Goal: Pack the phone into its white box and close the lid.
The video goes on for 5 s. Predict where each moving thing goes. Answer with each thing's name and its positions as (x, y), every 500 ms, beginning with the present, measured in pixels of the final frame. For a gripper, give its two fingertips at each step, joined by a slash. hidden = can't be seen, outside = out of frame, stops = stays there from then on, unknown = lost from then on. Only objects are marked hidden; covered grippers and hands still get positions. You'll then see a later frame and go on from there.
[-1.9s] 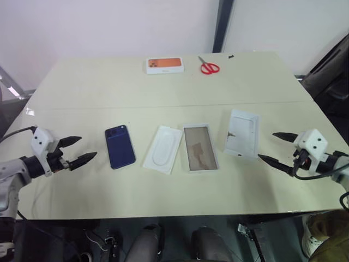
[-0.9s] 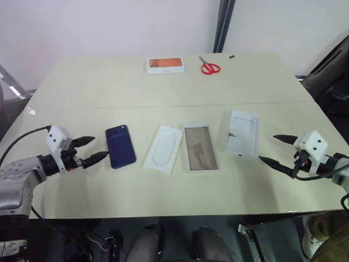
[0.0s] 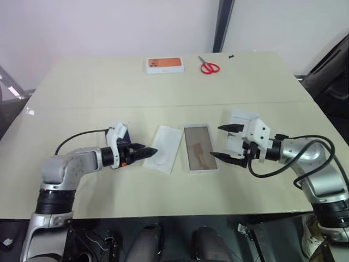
white tray insert: (163, 150) (165, 149) (166, 149) (167, 146) (167, 140) (166, 134) (168, 117) (174, 120) (183, 134) (184, 138) (183, 138)
white box base with brown interior: (201, 148) (203, 148) (204, 148) (206, 148) (207, 148) (208, 147) (196, 143) (186, 142) (184, 141) stops
left gripper: (146, 146)/(158, 150) (158, 147)/(163, 146) (155, 149)/(160, 147) (155, 147)/(159, 145) (155, 141)/(158, 139) (156, 135)/(158, 134) (157, 119)/(159, 118) (163, 122)/(165, 121) (172, 136)/(174, 134) (162, 137)/(167, 140) (147, 135)/(156, 144)
right gripper: (218, 128)/(209, 153) (219, 129)/(210, 154) (219, 128)/(210, 152) (215, 132)/(207, 157) (206, 145)/(201, 169) (197, 157)/(194, 181) (191, 162)/(189, 168) (182, 155)/(180, 168) (210, 146)/(207, 161) (206, 144)/(204, 155) (193, 144)/(191, 150)

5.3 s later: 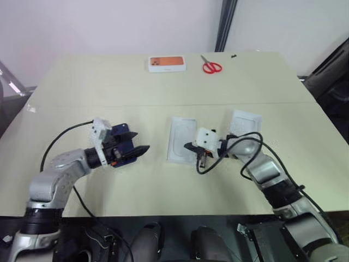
dark blue phone: (123, 145) (121, 146) (118, 146) (118, 146) (124, 144) (127, 142) (129, 140) (129, 139) (128, 132) (133, 129) (140, 129)
left gripper: (138, 133)/(150, 146) (124, 135)/(135, 140) (109, 138)/(118, 132) (107, 146)/(116, 140) (115, 144)/(124, 139) (122, 144)/(129, 140) (127, 146)/(133, 142) (129, 146)/(133, 144) (131, 139)/(133, 137) (135, 136)/(138, 134) (143, 137)/(145, 135)
right gripper: (184, 145)/(184, 146) (168, 137)/(167, 138) (149, 127)/(149, 129) (132, 149)/(131, 152) (135, 148)/(134, 152) (137, 148)/(137, 151) (139, 148)/(138, 152) (139, 148)/(139, 152) (152, 137)/(148, 149) (165, 141)/(161, 153) (176, 156)/(175, 161)

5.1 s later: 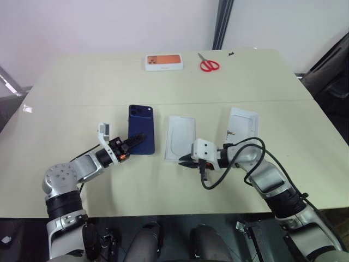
white tray insert: (180, 138) (179, 139) (176, 143) (175, 144) (174, 144) (175, 146) (176, 148) (176, 148) (174, 149) (177, 144) (185, 142)
white box base with brown interior: (180, 140) (179, 141) (176, 145) (175, 146) (174, 146) (175, 148) (176, 150) (176, 150) (174, 150) (177, 146) (185, 143)
right gripper: (178, 159)/(178, 163) (177, 161)/(176, 165) (171, 170)/(170, 173) (168, 162)/(168, 171) (169, 154)/(169, 161) (170, 155)/(170, 157) (170, 154)/(169, 162) (171, 157)/(170, 173) (171, 168)/(172, 177) (176, 166)/(175, 169) (184, 162)/(183, 165)

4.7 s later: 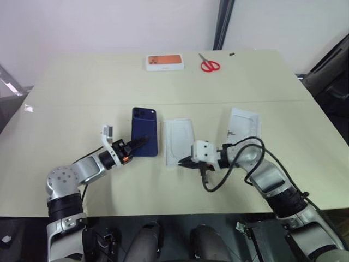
dark blue phone: (145, 132) (146, 133) (157, 128) (179, 131) (184, 136) (188, 139) (188, 141) (189, 142) (192, 141) (199, 139) (209, 140)
white tray insert: (179, 141) (189, 142) (189, 142) (188, 142) (188, 142) (189, 142) hidden hidden hidden hidden hidden
white box base with brown interior: (179, 143) (189, 143) (189, 143) (188, 143) (188, 143) (189, 143) (189, 143) (189, 143) (193, 142) (199, 140) (209, 142)
white box lid with blue phone picture: (242, 133) (242, 133) (242, 133) (242, 133) (242, 133) (242, 133) (242, 133) (242, 133) (243, 131) (245, 128) (251, 127)
left gripper: (147, 139)/(150, 137) (149, 140)/(152, 138) (160, 136)/(162, 134) (181, 139)/(184, 137) (188, 140)/(192, 136) (185, 141)/(191, 137) (175, 139)/(180, 135) (165, 136)/(169, 133) (171, 138)/(173, 137) (182, 139)/(184, 138) (192, 141)/(194, 140)
right gripper: (178, 162)/(178, 165) (187, 163)/(187, 166) (191, 136)/(187, 160) (216, 127)/(208, 149) (216, 126)/(209, 148) (216, 128)/(209, 146) (213, 132)/(209, 143) (210, 136)/(209, 139) (210, 136)/(210, 138) (212, 134)/(212, 136) (222, 137)/(222, 139)

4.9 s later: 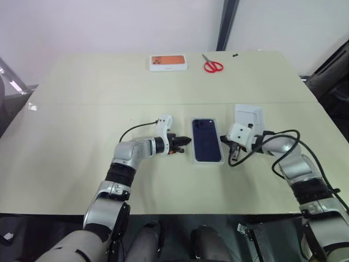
dark blue phone: (207, 140) (217, 141) (215, 142) (216, 142) (214, 141) stops
white box base with brown interior: (207, 141) (217, 142) (215, 143) (216, 143) (214, 143) stops
white box lid with blue phone picture: (250, 127) (255, 126) (254, 125) (255, 125) (253, 125) (252, 124) (252, 124) (246, 123) (222, 98) (185, 108) (181, 131)
left gripper: (190, 141)/(192, 139) (200, 142)/(202, 141) (192, 132)/(195, 131) (169, 125)/(178, 135) (164, 128)/(169, 147) (166, 133)/(169, 155) (166, 135)/(169, 158) (166, 137)/(168, 161) (166, 134)/(169, 159) (161, 130)/(167, 149) (167, 137)/(171, 148)
right gripper: (220, 137)/(220, 139) (230, 138)/(231, 140) (230, 138)/(230, 139) (235, 126)/(227, 133) (236, 131)/(231, 134) (232, 133)/(227, 132) (230, 134)/(226, 132) (234, 134)/(231, 133) (217, 113)/(214, 110) (185, 125)/(183, 122) (182, 145)/(179, 144)

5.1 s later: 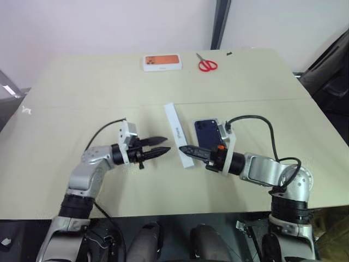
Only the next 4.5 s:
white box base with brown interior: (212, 142) (214, 142) (214, 142) (214, 142) (215, 142) (217, 143) stops
white box lid with blue phone picture: (181, 135) (190, 138) (204, 137) (207, 139) (209, 140) (212, 139) (215, 139) (216, 139) stops
left gripper: (168, 139)/(171, 148) (183, 144)/(185, 143) (201, 141)/(203, 140) (198, 146)/(200, 145) (194, 149)/(196, 148) (196, 148)/(198, 148) (199, 146)/(201, 146) (197, 144)/(199, 144) (195, 142)/(197, 142) (195, 139)/(196, 138)
right gripper: (182, 150)/(179, 148) (189, 145)/(185, 143) (230, 118)/(225, 113) (233, 120)/(225, 123) (224, 129)/(223, 131) (225, 130)/(226, 132) (230, 131)/(231, 133) (233, 130)/(234, 132) (237, 128)/(237, 130) (239, 121)/(238, 122)

